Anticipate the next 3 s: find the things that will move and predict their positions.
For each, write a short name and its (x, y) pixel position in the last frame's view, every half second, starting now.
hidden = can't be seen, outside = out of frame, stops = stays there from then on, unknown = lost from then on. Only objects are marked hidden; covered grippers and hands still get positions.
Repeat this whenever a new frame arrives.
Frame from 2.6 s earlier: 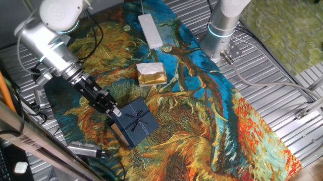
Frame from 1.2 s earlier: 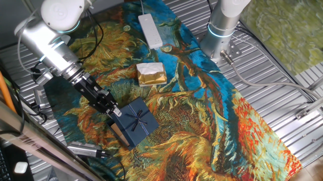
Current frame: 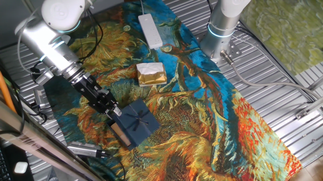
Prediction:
dark blue box lid with ribbon bow: (139, 123) (156, 123) stops

